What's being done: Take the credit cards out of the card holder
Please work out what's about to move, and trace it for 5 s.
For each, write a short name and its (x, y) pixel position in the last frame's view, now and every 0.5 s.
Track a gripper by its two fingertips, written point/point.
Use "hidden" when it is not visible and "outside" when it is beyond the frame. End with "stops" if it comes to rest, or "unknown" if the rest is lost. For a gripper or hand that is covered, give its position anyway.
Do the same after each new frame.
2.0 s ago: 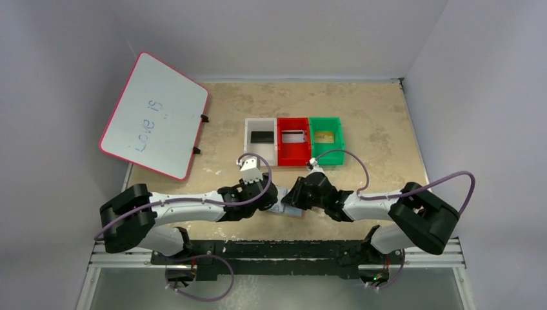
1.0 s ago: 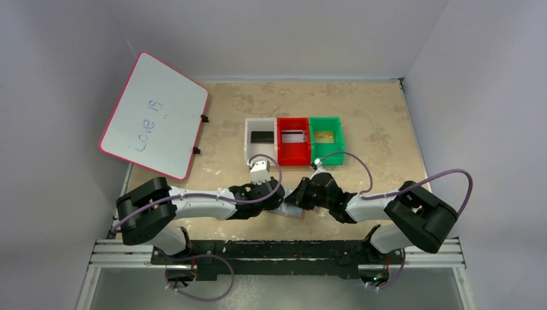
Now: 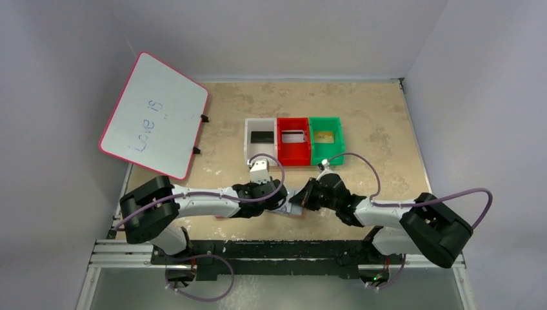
silver credit card: (293, 200) (293, 200) (293, 200) (293, 200) (293, 200) (293, 200) (293, 200) (296, 195) (303, 178) (303, 160) (296, 146)
robot's left gripper: (268, 197)/(273, 197) (276, 191)/(284, 190) (275, 197)/(282, 196) (275, 197)/(281, 196) (275, 197)/(281, 196) (275, 197)/(281, 196) (275, 197)/(281, 196) (268, 192)/(279, 192) (230, 163)/(254, 159) (182, 165)/(209, 156) (177, 167)/(204, 158)
robot's right gripper: (290, 200)/(290, 200) (289, 200)/(289, 200) (289, 200)/(289, 200) (290, 199)/(290, 199) (287, 200)/(289, 201) (287, 201)/(289, 202) (289, 200)/(289, 200) (298, 196)/(298, 196) (305, 181)/(305, 181) (306, 164)/(306, 164) (300, 151)/(300, 151)

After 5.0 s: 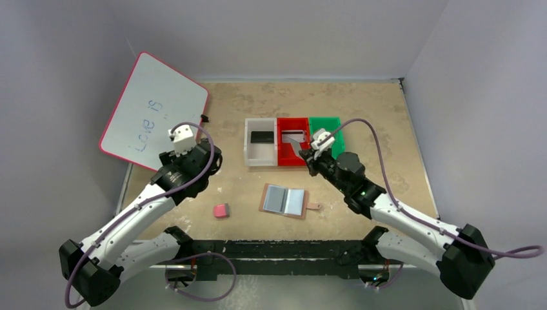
robot's right gripper: (299, 151)/(299, 151) (298, 146)/(298, 146) (297, 146)/(297, 146) (297, 132)/(297, 132) (295, 131)/(295, 131) (295, 137)/(296, 133) (295, 139)/(297, 131) (297, 129)/(303, 121) (297, 135)/(300, 134) (293, 148)/(293, 148) (293, 146)/(293, 146)

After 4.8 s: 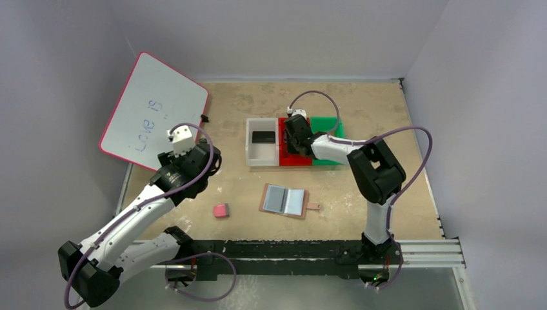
brown card holder with clear sleeves: (284, 201) (284, 201) (284, 201) (284, 201) (284, 201) (284, 201) (284, 201) (283, 201) (281, 200) (276, 198) (272, 198)
robot's right gripper: (292, 147)/(292, 147) (293, 145)/(294, 145) (294, 143)/(295, 143) (295, 140)/(296, 139) (293, 137)/(298, 136) (293, 122)/(316, 122) (292, 163)/(311, 165) (277, 195)/(294, 197) (270, 197)/(285, 197) (266, 195)/(277, 195) (270, 195)/(271, 195)

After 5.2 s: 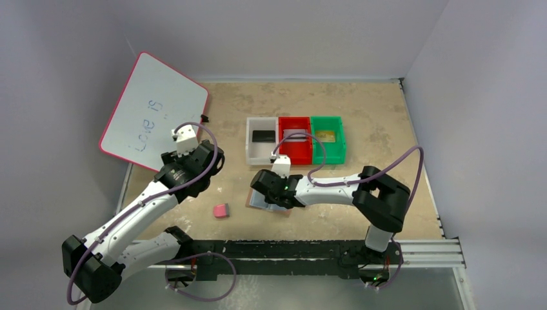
robot's left gripper: (177, 169)/(203, 160) (177, 169)/(203, 160) (176, 169)/(203, 160) (176, 169)/(203, 160) (191, 168)/(216, 160) (236, 181)/(253, 175) (252, 191)/(268, 187) (249, 186)/(264, 182) (251, 185)/(267, 181) stops
robot's right gripper: (270, 194)/(272, 194) (261, 192)/(275, 192) (256, 190)/(268, 190) (265, 190)/(265, 190) (266, 190)/(266, 190) (266, 190)/(266, 190) (266, 190)/(266, 190) (266, 189)/(266, 189) (267, 189)/(267, 189) (264, 188)/(268, 189) (268, 189)/(268, 189)

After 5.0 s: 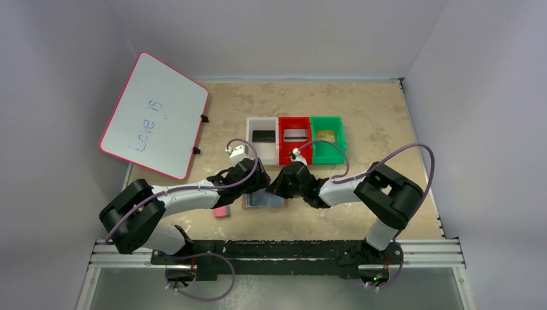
brown card holder with clear sleeves: (264, 194) (264, 194) (265, 194) (266, 194) (270, 194) (281, 196) stops
robot's left gripper: (254, 184)/(270, 179) (253, 185)/(268, 180) (251, 183)/(268, 178) (260, 183)/(276, 179) (264, 190)/(279, 186) (270, 192)/(284, 188) (282, 195)/(295, 192) (294, 196)/(308, 194) (292, 196)/(305, 195) (266, 176)/(284, 173) (235, 182)/(257, 175)
robot's right gripper: (268, 189)/(268, 189) (269, 190)/(269, 190) (270, 190)/(270, 190) (270, 189)/(270, 189) (273, 189)/(274, 189) (284, 187)/(288, 189) (299, 187)/(304, 190) (315, 186)/(320, 190) (318, 186)/(324, 191) (302, 179)/(309, 182) (285, 187)/(291, 188)

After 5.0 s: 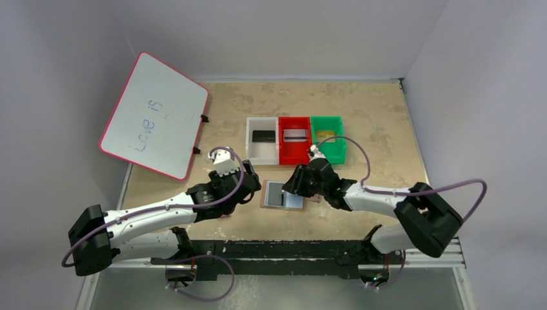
robot's left gripper: (235, 182)/(257, 176) (240, 184)/(260, 179) (252, 189)/(267, 187) (262, 195)/(273, 194) (266, 193)/(275, 192) (263, 194)/(273, 192) (260, 196)/(271, 194) (262, 189)/(274, 187) (261, 195)/(271, 194) stops
robot's right gripper: (283, 187)/(290, 189) (281, 191)/(286, 192) (278, 193)/(279, 193) (277, 193)/(278, 194) (277, 194)/(278, 194) (277, 194)/(279, 194) (277, 194)/(279, 194) (277, 194)/(279, 194) (277, 194)/(279, 195) (276, 196)/(278, 197) (276, 197)/(276, 197)

